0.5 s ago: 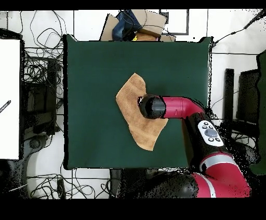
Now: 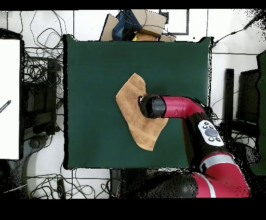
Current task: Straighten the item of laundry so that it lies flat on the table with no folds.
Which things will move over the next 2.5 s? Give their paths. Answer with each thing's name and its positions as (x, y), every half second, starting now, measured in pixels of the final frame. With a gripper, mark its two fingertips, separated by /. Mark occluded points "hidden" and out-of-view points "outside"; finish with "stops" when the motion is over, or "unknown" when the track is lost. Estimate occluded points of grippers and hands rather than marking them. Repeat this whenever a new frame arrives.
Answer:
gripper: (145, 99)/(153, 98) (146, 98)/(153, 97) (147, 97)/(150, 97) (148, 98)/(148, 98) (148, 97)/(148, 97) (146, 97)/(146, 97)

